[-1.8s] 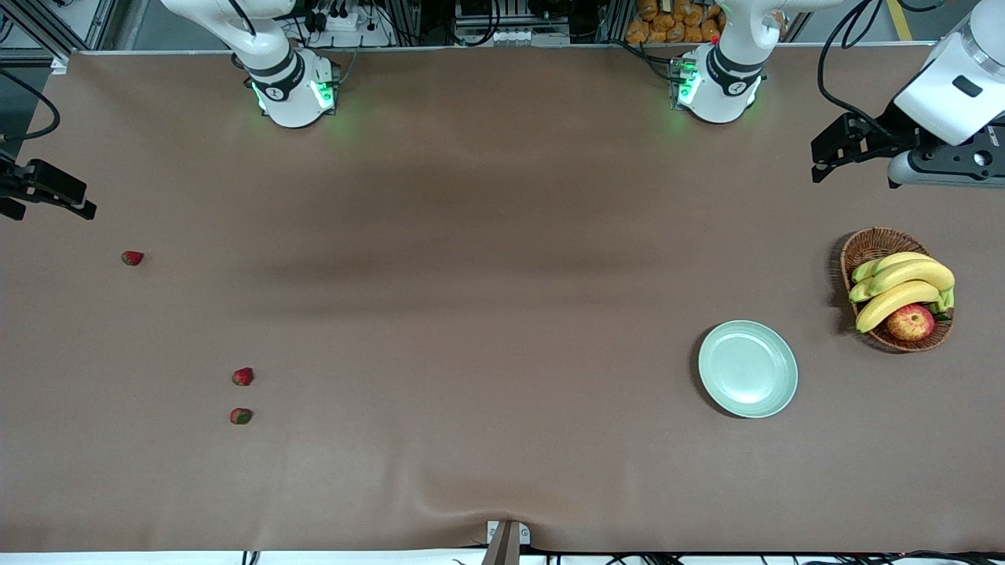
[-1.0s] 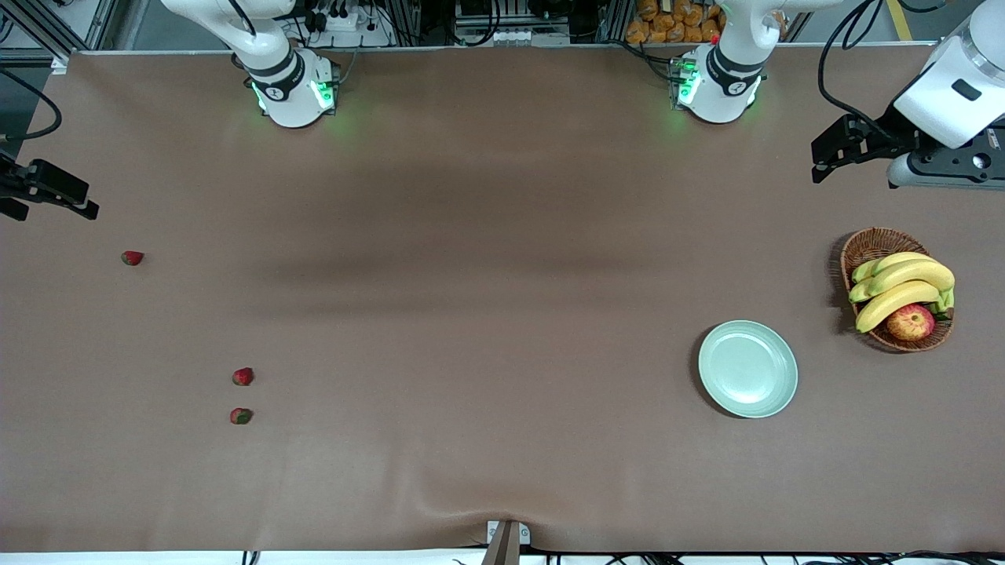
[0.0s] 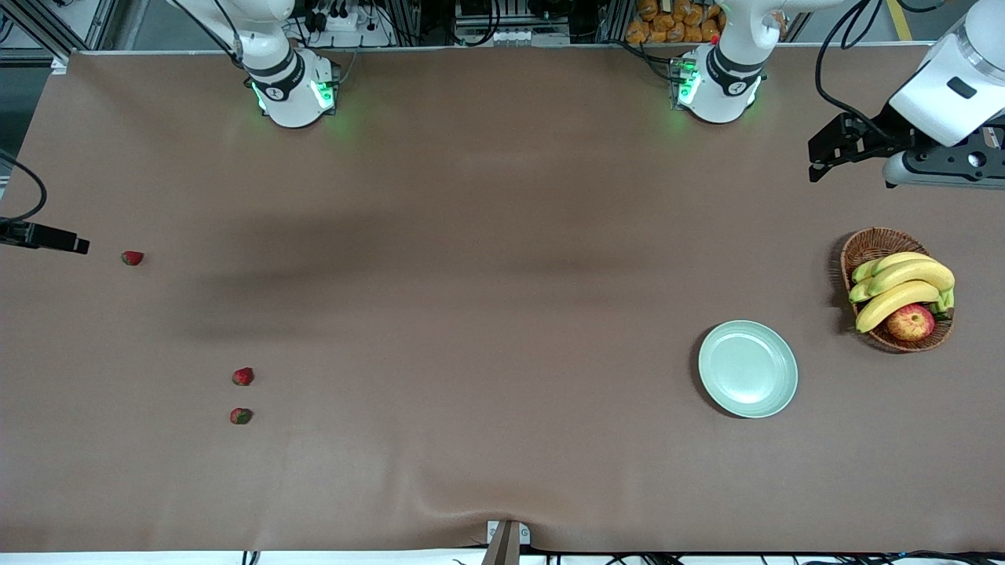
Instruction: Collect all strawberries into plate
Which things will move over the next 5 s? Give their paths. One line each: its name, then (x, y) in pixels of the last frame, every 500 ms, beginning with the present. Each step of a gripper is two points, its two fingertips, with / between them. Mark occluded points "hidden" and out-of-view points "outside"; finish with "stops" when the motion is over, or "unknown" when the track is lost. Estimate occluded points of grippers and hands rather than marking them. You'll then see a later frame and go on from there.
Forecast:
red strawberry: (133, 257) (133, 257) (133, 257) (133, 257) (133, 257) (133, 257) (133, 257) (145, 265) (175, 277) (255, 289) (364, 292)
robot's right gripper: (34, 240)/(86, 247) (5, 250)/(59, 252) (22, 253)/(69, 253) (77, 260)/(118, 260) (102, 262)/(135, 261) (125, 260)/(146, 259) (132, 257)/(145, 257) (127, 263)/(141, 263) (168, 276)/(182, 279) (254, 286)/(267, 292) (367, 288)/(378, 299)

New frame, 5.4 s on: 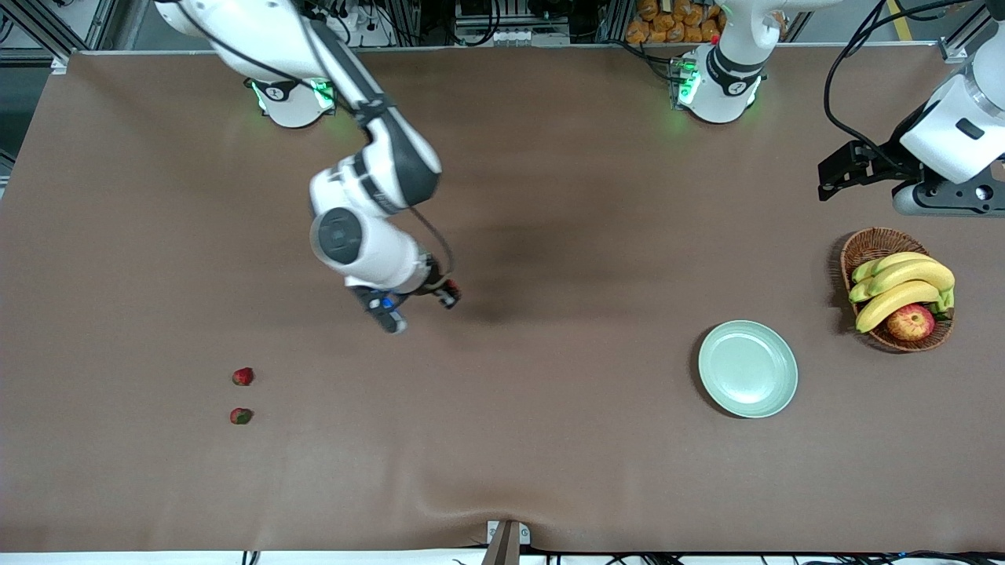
red strawberry: (449, 289) hidden hidden hidden (510, 270) (510, 270) hidden hidden hidden hidden hidden
robot's left gripper: (823, 196)/(891, 198) (823, 196)/(891, 198) (821, 199)/(888, 201) (819, 199)/(887, 201) (816, 201)/(883, 203) (745, 214)/(806, 223) (576, 229)/(628, 237) (498, 251)/(540, 248) (487, 261)/(525, 251) (490, 274)/(523, 255) (494, 276)/(526, 257)
robot's right gripper: (445, 281)/(455, 292) (496, 263)/(506, 273) (496, 259)/(512, 274) (453, 260)/(483, 291) (327, 291)/(361, 320) (201, 327)/(244, 340) (183, 360)/(225, 369) (201, 373)/(232, 380) (227, 375)/(253, 381) (237, 376)/(250, 380) (244, 370)/(257, 375)

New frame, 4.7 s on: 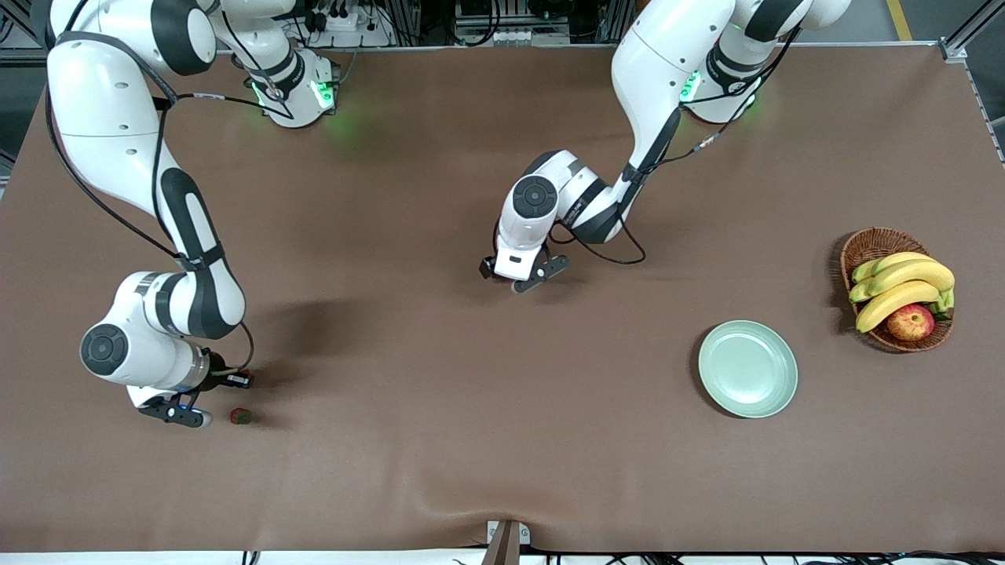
red strawberry: (242, 377) (256, 367) (289, 349) hidden hidden hidden hidden hidden (517, 262) hidden hidden
robot's left gripper: (492, 274)/(524, 255) (494, 276)/(525, 258) (508, 267)/(519, 261) (520, 278)/(531, 272) (673, 353)/(683, 343) (746, 366)/(755, 356) (725, 369)/(737, 358) (705, 376)/(738, 351) (627, 347)/(666, 327) (539, 303)/(580, 293) (499, 276)/(540, 275)
robot's right gripper: (236, 378)/(249, 381) (250, 364)/(263, 369) (280, 346)/(292, 353) (345, 326)/(356, 334) (437, 295)/(448, 304) (489, 256)/(499, 265) (512, 256)/(521, 266) (506, 255)/(524, 275) (472, 272)/(497, 307) (367, 318)/(397, 352) (232, 343)/(268, 367)

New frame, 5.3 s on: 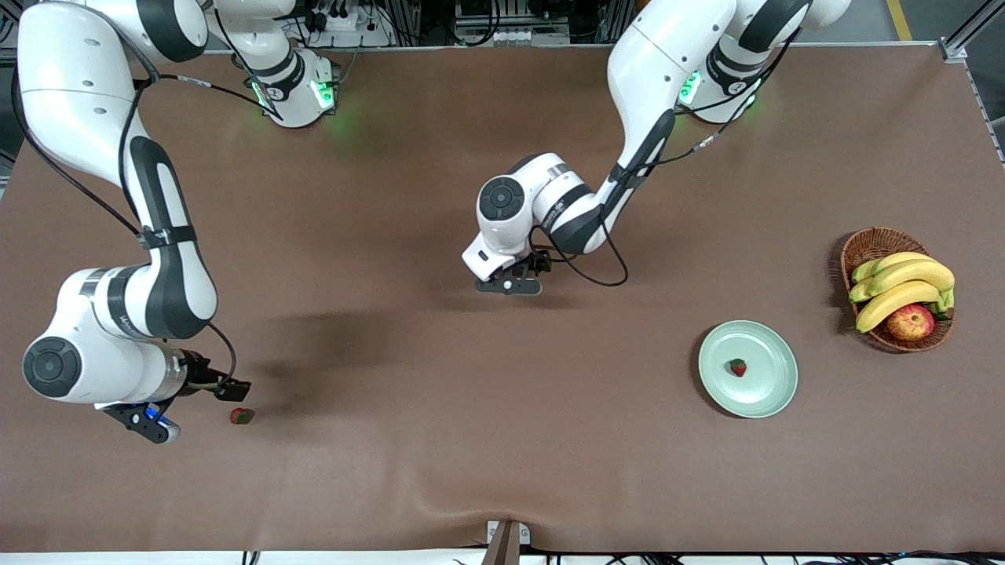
dark red and green strawberry: (240, 416) (240, 416) (240, 416) (240, 416) (246, 412) (289, 394) hidden hidden hidden hidden hidden
robot's left gripper: (495, 271)/(535, 272) (491, 263)/(529, 265) (498, 261)/(531, 263) (506, 263)/(521, 264) (522, 292)/(538, 290) (654, 363)/(668, 353) (730, 376)/(741, 365) (764, 385)/(774, 373) (763, 399)/(790, 369) (706, 393)/(740, 365) (661, 380)/(698, 356)
robot's right gripper: (208, 364)/(246, 385) (200, 387)/(238, 407) (211, 411)/(241, 427) (230, 413)/(246, 421) (234, 407)/(248, 414) (275, 381)/(290, 389) (379, 345)/(391, 357) (474, 298)/(486, 310) (513, 257)/(524, 268) (523, 253)/(537, 266) (512, 250)/(540, 277)

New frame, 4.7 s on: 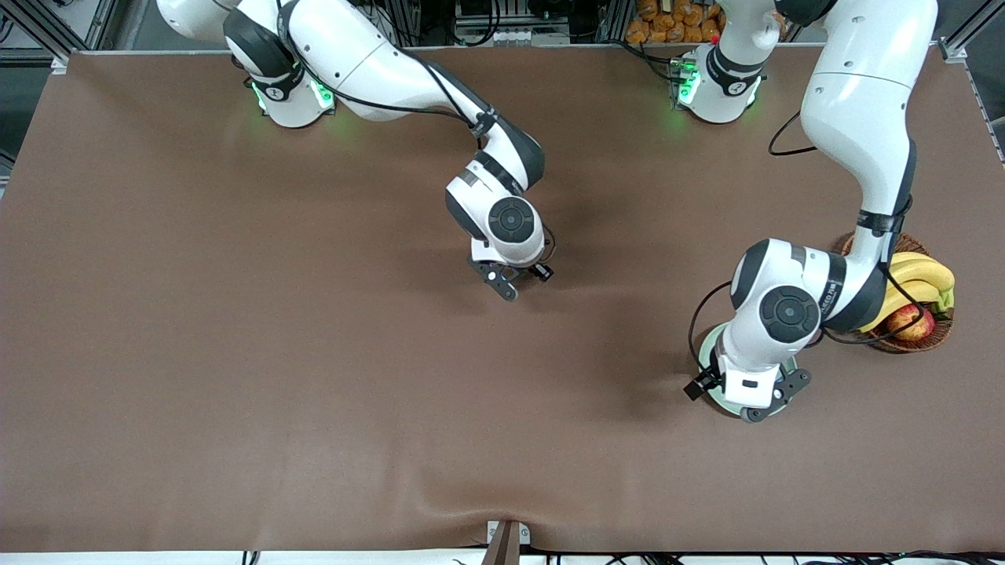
robot's left gripper: (698, 392)/(732, 365) (640, 371)/(679, 350) (602, 355)/(643, 338) (521, 305)/(562, 294) (497, 275)/(535, 266) (500, 272)/(537, 261) (507, 269)/(532, 261) (514, 269)/(527, 264) (586, 328)/(599, 319) (707, 362)/(716, 350) (710, 358)/(720, 347)
robot's right gripper: (517, 251)/(537, 270) (504, 251)/(532, 279) (439, 288)/(469, 323) (330, 338)/(359, 375) (210, 342)/(249, 370) (141, 283)/(192, 303) (131, 220)/(185, 236) (86, 227)/(141, 244) (85, 236)/(142, 252) (66, 216)/(126, 234) (69, 210)/(129, 227)

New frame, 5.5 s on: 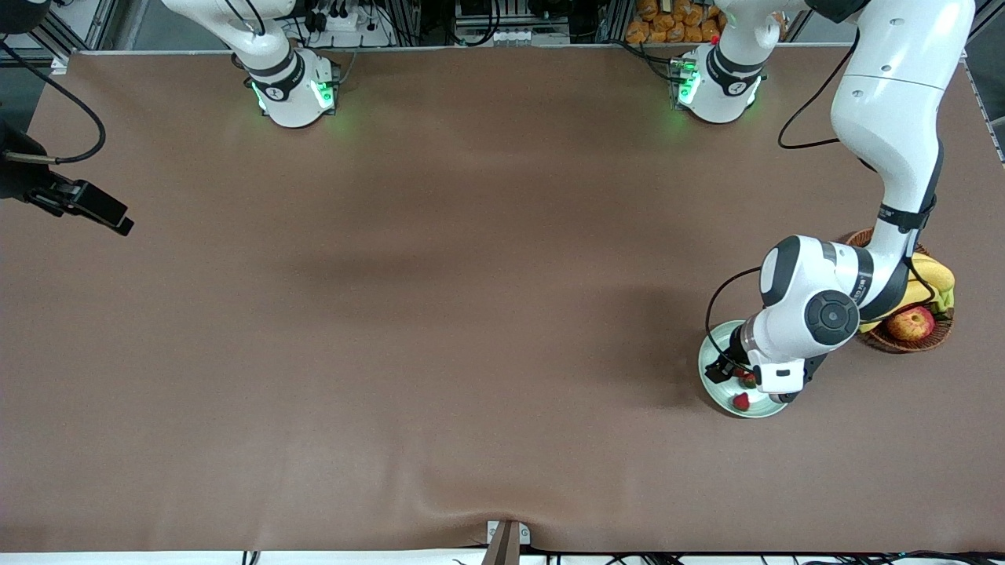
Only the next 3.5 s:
red strawberry: (741, 402) (763, 395) stops
robot's left gripper: (712, 369)/(735, 340) (711, 359)/(746, 330) (753, 281)/(807, 267) (801, 209)/(864, 207) (813, 174)/(880, 175) (822, 165)/(891, 167) stops

